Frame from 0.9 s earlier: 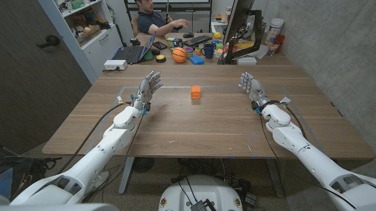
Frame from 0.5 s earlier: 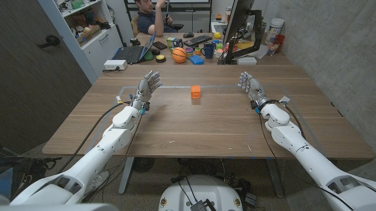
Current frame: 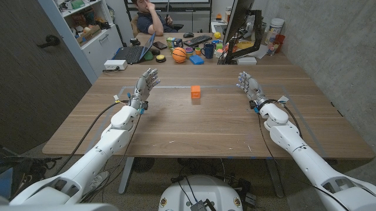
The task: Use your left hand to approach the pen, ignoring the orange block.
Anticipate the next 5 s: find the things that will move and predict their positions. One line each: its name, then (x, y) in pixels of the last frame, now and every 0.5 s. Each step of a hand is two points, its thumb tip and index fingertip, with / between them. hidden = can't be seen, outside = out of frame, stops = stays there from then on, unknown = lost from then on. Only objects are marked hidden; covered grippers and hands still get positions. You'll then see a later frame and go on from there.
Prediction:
left robot hand: (150, 69)/(156, 70) (147, 66)/(152, 64) (145, 66)/(146, 61) (145, 66)/(142, 58) (147, 69)/(138, 56) (147, 74)/(133, 56) (145, 79)/(128, 59) (145, 86)/(127, 65) (145, 91)/(127, 72) (144, 95)/(126, 77) (143, 98)/(126, 80)
right robot hand: (244, 72)/(240, 74) (243, 72)/(238, 74) (241, 72)/(236, 74) (238, 72)/(234, 74) stops

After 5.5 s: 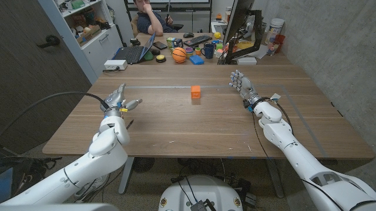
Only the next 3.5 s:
left robot hand: (142, 100)/(125, 84) (141, 105)/(126, 90) (140, 110)/(126, 97) (139, 114)/(126, 102) (137, 116)/(124, 104) stops
human hand on the left: (145, 6)/(143, 1) (145, 6)/(143, 1) (145, 6)/(143, 1) (145, 7)/(143, 2) (145, 8)/(144, 4) (151, 7)/(150, 4) (177, 15)/(180, 14) (185, 37)/(190, 37)

